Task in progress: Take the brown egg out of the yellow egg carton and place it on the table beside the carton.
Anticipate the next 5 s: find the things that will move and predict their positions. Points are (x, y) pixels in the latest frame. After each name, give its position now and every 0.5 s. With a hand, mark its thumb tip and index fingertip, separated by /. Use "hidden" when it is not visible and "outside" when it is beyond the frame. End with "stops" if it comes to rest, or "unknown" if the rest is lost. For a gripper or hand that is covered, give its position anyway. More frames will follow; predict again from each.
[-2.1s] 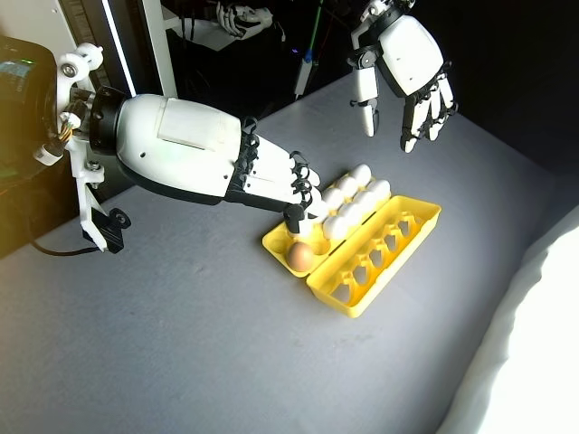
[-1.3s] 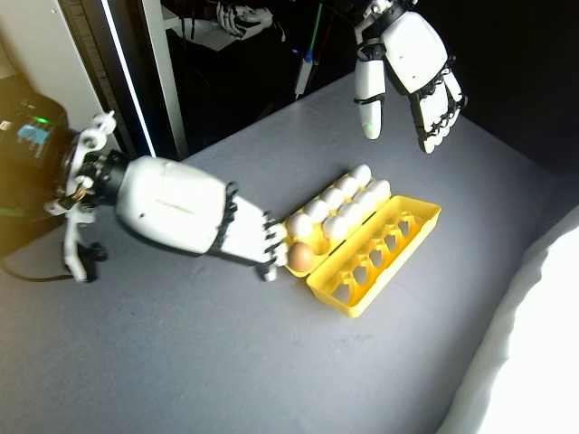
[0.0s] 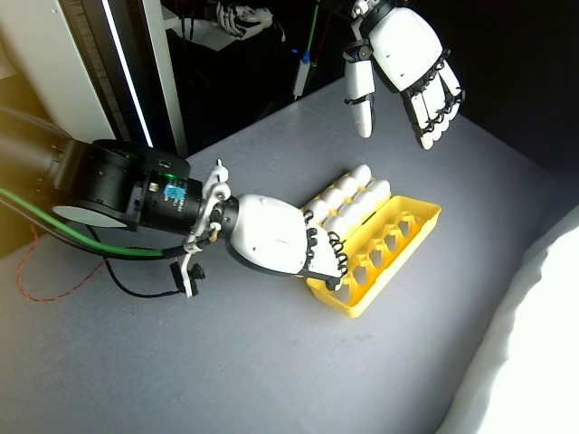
left robot hand: (287, 244)/(332, 251) (289, 244)/(333, 248) (291, 248)/(329, 252) (293, 249)/(326, 253) (289, 248)/(320, 254) (286, 248)/(315, 254) (286, 247)/(321, 254) (288, 246)/(338, 252) (289, 243)/(354, 248) (287, 237)/(358, 239) (281, 235)/(354, 227)

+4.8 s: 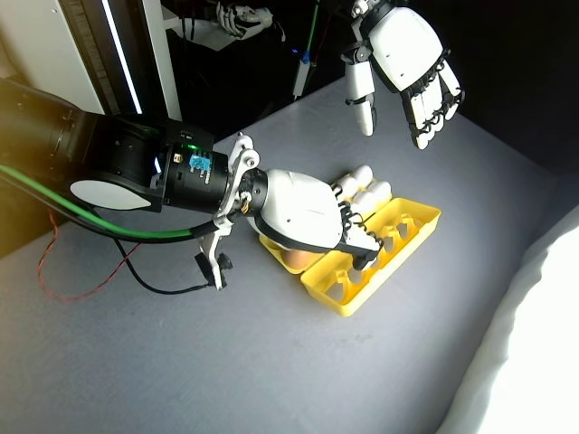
left robot hand: (281, 233)/(358, 226) (280, 237)/(348, 228) (279, 241)/(338, 231) (278, 244)/(330, 234) (280, 247)/(328, 239) (282, 249)/(319, 246) (283, 250)/(312, 250) (288, 244)/(318, 245) (267, 247)/(300, 250) (246, 255)/(280, 259) (241, 271)/(274, 273)

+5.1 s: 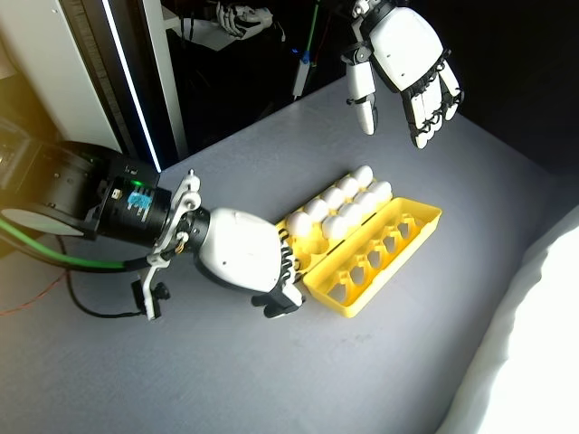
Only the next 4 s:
brown egg: hidden hidden hidden hidden (259, 316) (273, 323) (290, 331) (296, 334) (296, 334)
left robot hand: (241, 274)/(273, 277) (237, 279)/(270, 281) (235, 282)/(272, 283) (232, 283)/(277, 282) (229, 284)/(282, 281) (229, 284)/(284, 281) (228, 284)/(285, 280) (242, 254)/(304, 252) (241, 227)/(310, 226)

